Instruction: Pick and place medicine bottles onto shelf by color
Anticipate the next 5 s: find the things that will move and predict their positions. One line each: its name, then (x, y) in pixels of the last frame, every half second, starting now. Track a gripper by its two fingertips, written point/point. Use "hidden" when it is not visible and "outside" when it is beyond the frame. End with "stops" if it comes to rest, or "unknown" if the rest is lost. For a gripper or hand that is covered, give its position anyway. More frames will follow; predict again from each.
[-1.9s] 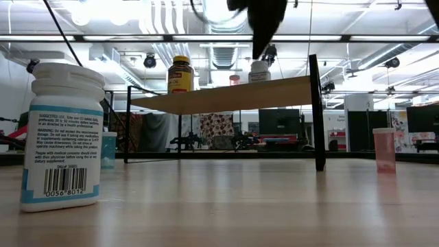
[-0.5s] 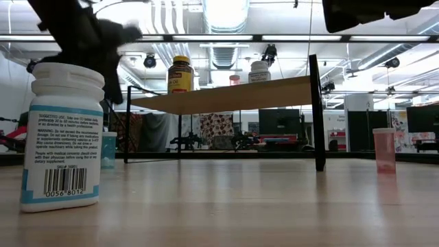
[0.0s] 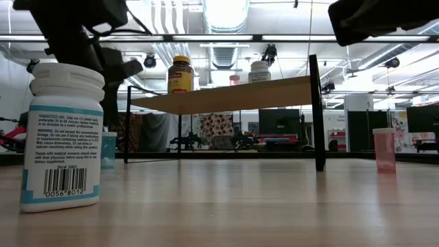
translucent blue pill vial: (108, 150) (108, 150) (108, 150) (108, 150) (108, 150) (122, 130) (147, 97) (165, 86) (183, 74) (188, 78) (188, 79)
robot's left gripper: (115, 114)/(123, 113) (114, 121)/(131, 117) (107, 125)/(124, 123) (108, 132)/(126, 131) (109, 135)/(124, 134) (114, 134)/(121, 134) (156, 74)/(163, 69) (213, 18)/(218, 13) (184, 60)/(189, 59) (192, 62)/(197, 61) (190, 66)/(195, 65)
robot's right gripper: (355, 22)/(355, 22) (357, 24)/(357, 24) (357, 24)/(357, 24) (357, 24)/(357, 24) (357, 24)/(357, 24) (357, 25)/(357, 25) (357, 25)/(357, 25) (357, 26)/(357, 26) (357, 27)/(357, 27) (359, 31)/(359, 31) (359, 32)/(359, 32)

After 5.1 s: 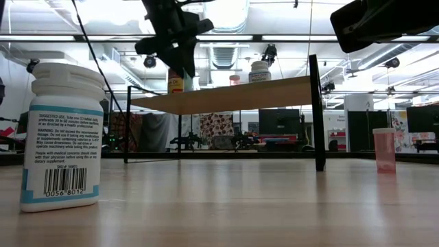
robot's left gripper: (189, 68)/(195, 67) (190, 71)/(195, 70) (188, 64)/(200, 60) (207, 11)/outside outside outside outside outside outside outside outside
robot's right gripper: (359, 32)/(359, 32) (359, 32)/(359, 32) (359, 32)/(359, 32) (359, 32)/(359, 32) (360, 34)/(359, 34) (356, 22)/(347, 27) outside/(324, 6) outside/(319, 16) (415, 68)/(406, 76) (387, 111)/(386, 108) (372, 124)/(375, 122)

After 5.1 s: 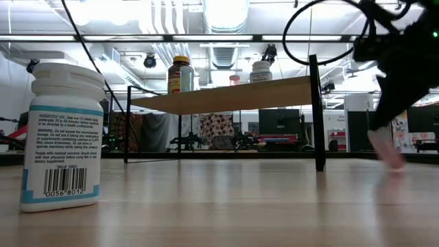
translucent pink pill vial: (387, 149) (431, 162) (428, 162) (425, 162) (422, 161) (418, 161) (416, 161) hidden hidden hidden hidden
robot's right gripper: (371, 128)/(374, 126) (408, 127)/(397, 123) (433, 135)/(419, 128) (438, 160)/(423, 151) (427, 161)/(422, 157) (429, 169)/(423, 163) (417, 163)/(415, 161) (416, 106)/(412, 106) outside outside outside

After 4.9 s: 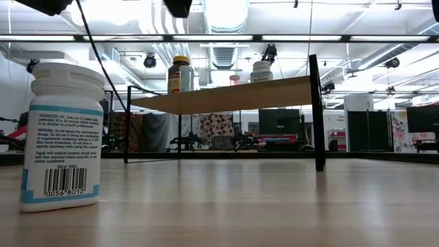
translucent pink pill vial: hidden hidden hidden hidden hidden hidden hidden hidden hidden (264, 19) (264, 49)
robot's right gripper: outside outside outside outside outside outside outside outside outside outside (260, 37)/(263, 39)

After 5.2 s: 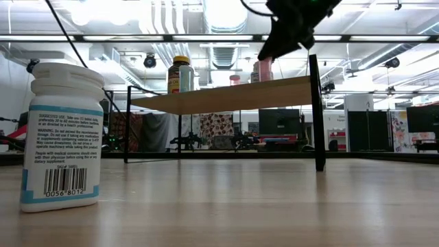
translucent pink pill vial: (265, 69) (257, 71) (253, 72) stops
white bottle with blue-striped label: (64, 137) (64, 137) (64, 137) (64, 137) (64, 137) (64, 137) (64, 137) (64, 137) (64, 137) (67, 136) (74, 134)
robot's left gripper: outside outside outside outside outside (59, 7)/outside outside outside (113, 3)/outside (122, 35)/(48, 25) (123, 69)/(40, 67)
robot's right gripper: (261, 53)/(264, 54) (251, 54)/(254, 56) (248, 57)/(254, 60) (267, 6)/(269, 15) outside outside outside outside stops

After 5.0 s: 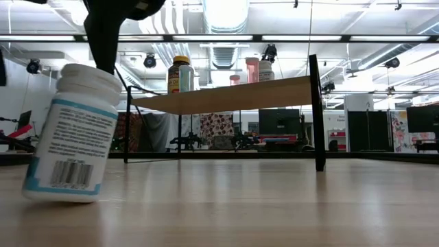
white bottle with blue-striped label: (74, 134) (46, 137) (43, 137) (107, 142) (171, 147) (223, 154) (220, 154) (221, 154) (227, 154) (236, 143) (241, 125)
robot's left gripper: (123, 69)/(40, 67) (121, 66)/(36, 61) (111, 85)/(48, 87) (113, 60)/(69, 57) (205, 0)/outside (208, 29)/(205, 26) (213, 89)/(219, 82) (224, 113)/(241, 105) (225, 134)/(243, 132) (225, 146)/(236, 146) (235, 47)/(239, 56)
robot's right gripper: outside outside outside outside outside (313, 1)/(308, 10) (315, 2)/(309, 12) (316, 7)/(311, 17) (318, 15)/(312, 23) (318, 18)/(313, 26) outside/(310, 5)

